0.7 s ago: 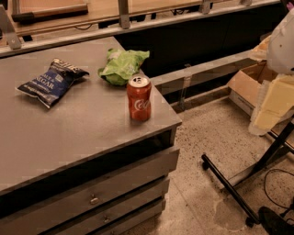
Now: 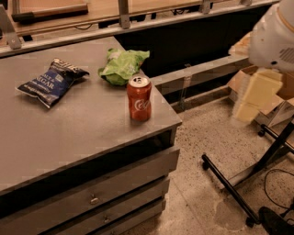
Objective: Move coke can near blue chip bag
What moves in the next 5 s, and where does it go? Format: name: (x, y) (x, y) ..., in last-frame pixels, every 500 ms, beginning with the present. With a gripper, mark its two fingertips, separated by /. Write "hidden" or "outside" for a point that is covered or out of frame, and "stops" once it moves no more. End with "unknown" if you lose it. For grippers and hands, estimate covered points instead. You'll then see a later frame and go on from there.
red coke can: (139, 98) (139, 98) (139, 98) (139, 98) (139, 98) (138, 98) (137, 101) (136, 103) (135, 104) (133, 102) (129, 87)
robot gripper: (237, 123)/(231, 52) (185, 119)/(173, 56) (160, 119)/(147, 59) (150, 121)/(138, 63) (147, 122)/(137, 67) (145, 121)/(139, 72) (142, 115)/(138, 81) (139, 112)/(137, 88) (138, 114)/(136, 89) (135, 111)/(133, 87) (131, 96)/(130, 74)

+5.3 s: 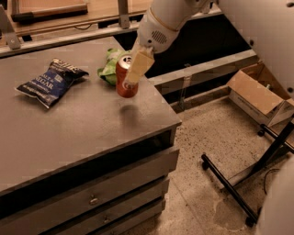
red coke can: (127, 76) (121, 67) (117, 61) (112, 60) (98, 63) (85, 67) (77, 71) stops
robot gripper: (129, 84)/(127, 63) (122, 73)/(121, 54) (118, 67)/(118, 49) (112, 66)/(113, 48) (99, 70)/(99, 51) (86, 74)/(86, 55) (79, 77)/(79, 58) (78, 78)/(79, 59) (76, 79)/(77, 60) (75, 78)/(77, 59) (75, 78)/(78, 56)

